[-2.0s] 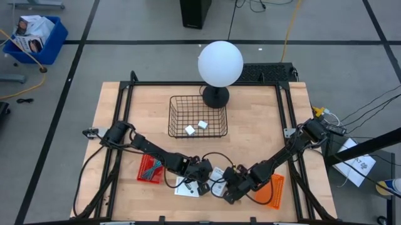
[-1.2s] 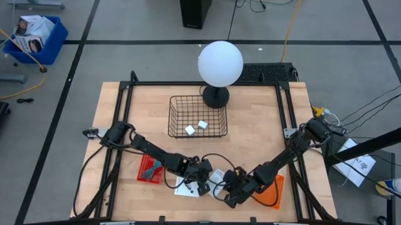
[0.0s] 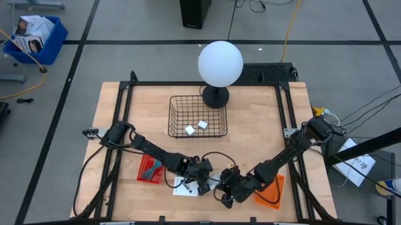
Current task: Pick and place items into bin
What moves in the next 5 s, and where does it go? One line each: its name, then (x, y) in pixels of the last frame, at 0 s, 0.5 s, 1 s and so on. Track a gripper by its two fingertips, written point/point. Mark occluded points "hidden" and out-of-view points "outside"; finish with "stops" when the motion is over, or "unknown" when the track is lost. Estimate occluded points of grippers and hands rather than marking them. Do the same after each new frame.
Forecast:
robot's left gripper: (209, 179)/(209, 180) (210, 179)/(210, 179) (209, 177)/(209, 177) (209, 175)/(209, 176) (209, 175)/(209, 176) (209, 175)/(209, 176) (207, 176)/(207, 177) (202, 175)/(202, 175) (200, 172)/(200, 173) (200, 180)/(200, 181) (199, 181)/(199, 182)
robot's right gripper: (215, 182)/(215, 182) (212, 180)/(212, 180) (212, 176)/(212, 176) (212, 176)/(212, 176) (213, 179)/(213, 179) (213, 179)/(213, 179) (216, 180)/(216, 180) (218, 183)/(218, 183) (219, 185)/(218, 179) (217, 179)/(213, 169) (216, 176)/(211, 167)

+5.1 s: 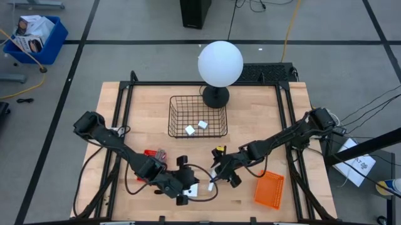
white product box: (213, 178) (225, 185) (238, 191) (255, 191) (273, 188) (281, 189) stops
robot's left gripper: (199, 181)/(199, 182) (199, 181)/(199, 182) (200, 181)/(200, 182) (201, 181)/(201, 182) (203, 176)/(203, 177) (204, 176)/(204, 177) (203, 176)/(203, 178) (203, 176)/(203, 177) (198, 180)/(198, 181) (191, 186)/(191, 187) (187, 179)/(187, 180)
robot's right gripper: (216, 177)/(211, 167) (214, 177)/(213, 176) (230, 181)/(230, 179) (276, 186)/(276, 184) (279, 187)/(279, 185) (283, 186)/(283, 183) (279, 189)/(280, 183) (284, 184)/(282, 171) (245, 202)/(238, 189) (241, 206)/(228, 192) (229, 195)/(222, 180)

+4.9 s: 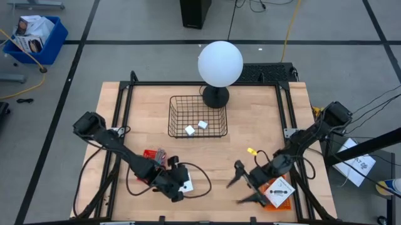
white product box: (180, 184) (180, 184) (180, 184) (186, 184) (191, 183) (194, 182) (194, 182) (194, 182) (194, 182) (200, 182) (204, 182)
robot's left gripper: (189, 180)/(189, 180) (184, 182)/(185, 183) (184, 182)/(184, 183) (202, 175)/(202, 176) (198, 183)/(198, 184) (184, 182)/(184, 183) (179, 185)/(179, 185) (184, 188)/(184, 188) (181, 186)/(181, 186) (186, 186)/(186, 187) (192, 187)/(192, 187)
robot's right gripper: (237, 204)/(227, 189) (218, 179)/(218, 179) (219, 174)/(219, 174) (223, 177)/(223, 177) (225, 180)/(225, 180) (215, 187)/(215, 187) (213, 178)/(213, 178) (212, 178)/(212, 178) (212, 179)/(212, 179) (214, 181)/(214, 181) (216, 178)/(216, 178)

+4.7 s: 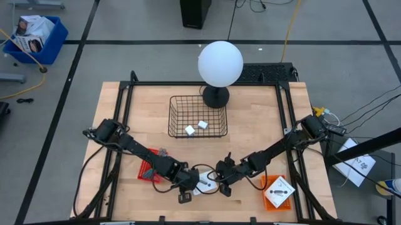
robot's left gripper: (191, 187)/(191, 188) (191, 186)/(191, 187) (191, 186)/(191, 187) (191, 186)/(191, 187) (191, 186)/(191, 187) (197, 185)/(197, 186) (198, 183)/(199, 184) (199, 183)/(199, 184) (201, 182)/(202, 183) (200, 184)/(201, 185) (199, 186)/(199, 187)
robot's right gripper: (214, 181)/(214, 181) (217, 176)/(217, 176) (212, 178)/(212, 178) (210, 179)/(210, 179) (209, 180)/(209, 180) (206, 183)/(206, 183) (206, 182)/(206, 182) (205, 180)/(205, 180) (207, 177)/(207, 177) (206, 178)/(206, 178) (211, 169)/(211, 169)

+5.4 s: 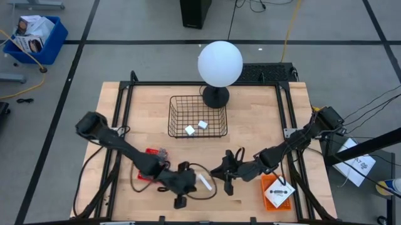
white product box: (205, 182) (205, 182) (205, 182) (208, 183) (226, 187) (259, 196) (266, 196) (273, 196) (276, 196) stops
robot's left gripper: (197, 189)/(197, 190) (185, 187)/(185, 188) (179, 189)/(179, 190) (177, 192)/(177, 194) (179, 190)/(179, 191) (182, 185)/(182, 186) (184, 181)/(184, 182) (183, 184)/(183, 186) (183, 184)/(183, 186) (183, 183)/(183, 184) (187, 176)/(187, 177)
robot's right gripper: (210, 174)/(210, 173) (211, 188)/(212, 176) (206, 191)/(209, 180) (205, 186)/(207, 178) (222, 192)/(223, 190) (266, 189)/(266, 187) (279, 186)/(280, 184) (273, 192)/(274, 191) (277, 193)/(282, 189) (261, 172)/(263, 168) (237, 156)/(238, 149)

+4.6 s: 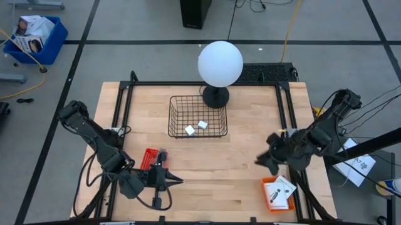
robot's left gripper: (184, 181)/(184, 182) (186, 172)/(186, 174) (171, 153)/(171, 154) (158, 142)/(157, 143) (155, 140)/(155, 141) stops
robot's right gripper: (256, 165)/(258, 161) (235, 158)/(235, 151) (238, 144)/(237, 137) (247, 134)/(247, 128) (253, 132)/(252, 126) (250, 134)/(249, 128) stops

